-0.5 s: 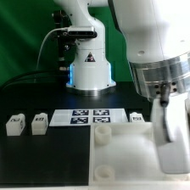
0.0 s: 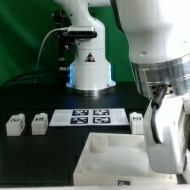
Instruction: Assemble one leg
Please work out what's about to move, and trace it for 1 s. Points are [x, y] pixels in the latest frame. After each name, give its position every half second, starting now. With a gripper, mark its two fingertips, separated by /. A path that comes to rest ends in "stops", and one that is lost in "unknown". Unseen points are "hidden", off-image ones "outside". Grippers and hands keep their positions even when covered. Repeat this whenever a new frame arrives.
gripper: [185, 145]/[182, 162] [186, 137]/[182, 163] [188, 128]/[186, 154]

